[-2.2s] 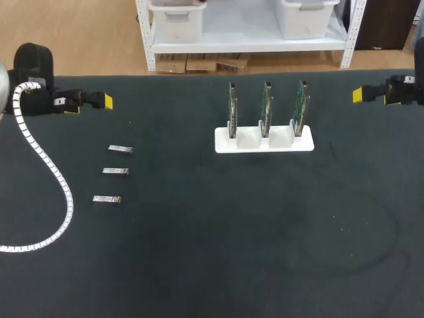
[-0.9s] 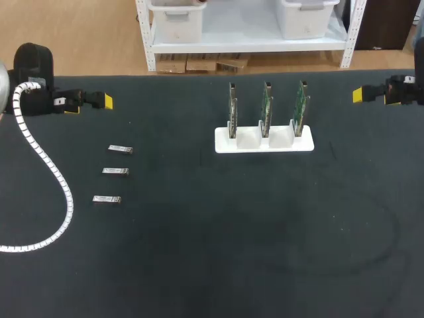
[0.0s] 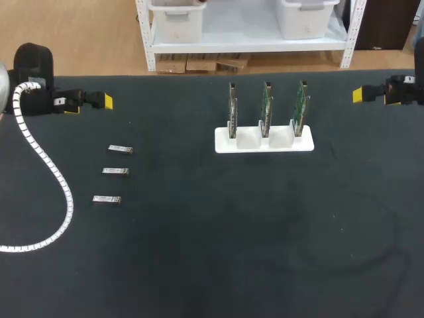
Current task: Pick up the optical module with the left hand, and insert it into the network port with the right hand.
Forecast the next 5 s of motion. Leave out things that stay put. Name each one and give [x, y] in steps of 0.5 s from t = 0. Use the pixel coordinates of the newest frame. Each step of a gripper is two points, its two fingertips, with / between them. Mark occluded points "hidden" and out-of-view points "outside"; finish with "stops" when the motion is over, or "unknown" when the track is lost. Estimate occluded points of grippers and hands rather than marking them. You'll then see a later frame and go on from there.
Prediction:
robot's left gripper: [78, 109]/[109, 105] [73, 111]/[100, 118] [75, 107]/[91, 126] [89, 102]/[91, 127] [95, 102]/[93, 127] [110, 118]/[103, 145] [108, 118]/[105, 144] [117, 124]/[111, 151] [115, 126]/[111, 153] [115, 130]/[109, 156] [119, 133]/[113, 159]

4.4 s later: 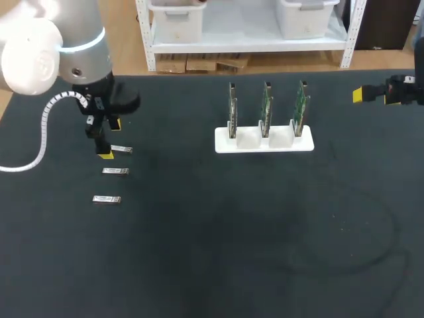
silver optical module: [121, 149] [121, 149] [121, 149] [121, 149] [121, 147] [119, 126] [111, 96] [105, 86] [103, 87] [104, 85] [105, 83]
robot's left gripper: [116, 130]/[109, 157] [118, 132]/[112, 158] [117, 134]/[111, 160] [119, 136]/[112, 161] [116, 146]/[115, 152] [117, 131]/[116, 135] [102, 94]/[102, 98] [99, 90]/[99, 94] [98, 92]/[98, 96] [98, 93]/[99, 97] [101, 85]/[102, 90]

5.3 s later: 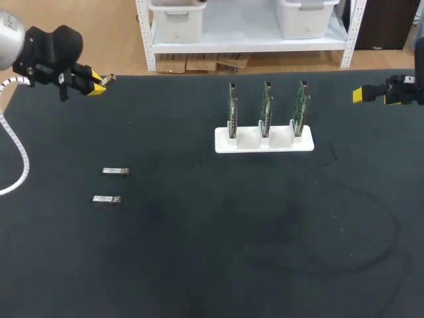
silver optical module: [106, 81] [116, 54] [142, 38] [152, 36] [156, 32] [167, 32] [179, 31] [186, 29] [190, 26] [193, 23] [206, 33]
robot's left gripper: [101, 85]/[102, 89] [111, 59]/[112, 64] [139, 42]/[141, 47] [153, 41]/[154, 46] [158, 39]/[159, 43] [164, 40]/[164, 44] [177, 38]/[177, 42] [199, 36]/[199, 40] [207, 39]/[206, 43] [195, 31]/[195, 35] [197, 35]/[197, 39]

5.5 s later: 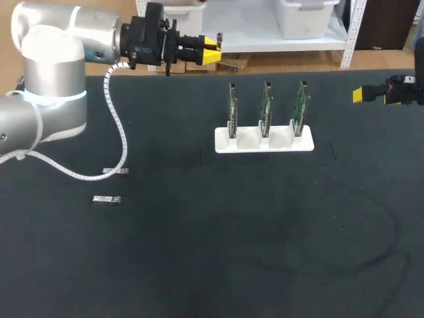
silver optical module: [219, 43] [225, 53] [228, 58] stops
robot's left gripper: [220, 49]/[220, 54] [226, 59]/[226, 64] [230, 64]/[230, 68] stops
robot's right gripper: [356, 99]/[385, 101] [356, 99]/[385, 101] [356, 99]/[385, 101] [356, 99]/[385, 101] [332, 80]/[359, 73] [316, 82]/[334, 64] [312, 76]/[320, 55] [297, 72]/[294, 43] [298, 69]/[290, 44] [298, 68]/[290, 43] [297, 74]/[288, 48]

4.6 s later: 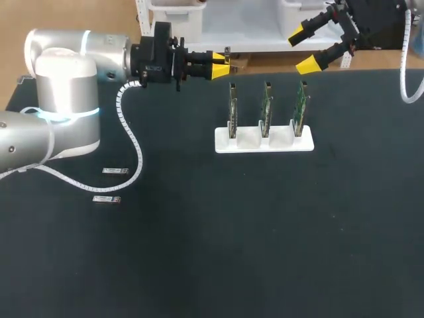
robot's left gripper: [229, 63]/[229, 67] [229, 63]/[229, 67] [229, 63]/[229, 67] [229, 63]/[229, 67] [229, 63]/[229, 67] [229, 63]/[229, 67] [229, 63]/[229, 67] [229, 63]/[229, 67] [229, 63]/[229, 67] [228, 62]/[229, 69] [228, 52]/[229, 80]
robot's right gripper: [298, 68]/[290, 43] [291, 74]/[282, 48] [256, 72]/[249, 42] [243, 70]/[239, 41] [231, 65]/[227, 35] [230, 66]/[226, 37] [228, 69]/[223, 40] [227, 67]/[223, 40] [224, 57]/[223, 50] stops

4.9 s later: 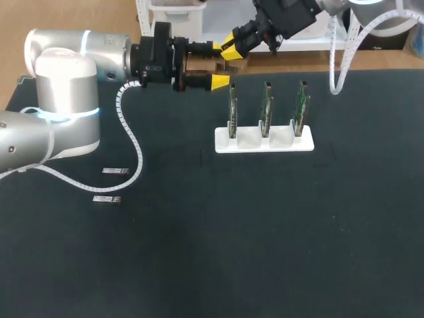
silver optical module: [227, 59] [227, 59] [228, 59] [228, 59] [229, 59] [229, 59] [229, 59] [229, 59] [229, 59] [231, 62] [235, 68]
robot's left gripper: [228, 53]/[229, 78] [228, 54]/[228, 81] [216, 61]/[217, 85] [213, 67]/[215, 92] [204, 68]/[207, 91] [210, 73]/[213, 96] [209, 71]/[212, 95] stops
robot's right gripper: [224, 54]/[223, 50] [224, 54]/[224, 49] [225, 54]/[225, 49] [226, 54]/[225, 49] [226, 53]/[226, 49] [227, 53]/[226, 48] [227, 53]/[226, 48] [227, 53]/[226, 48] [227, 52]/[227, 48] [230, 55]/[229, 50] [235, 64]/[234, 60]

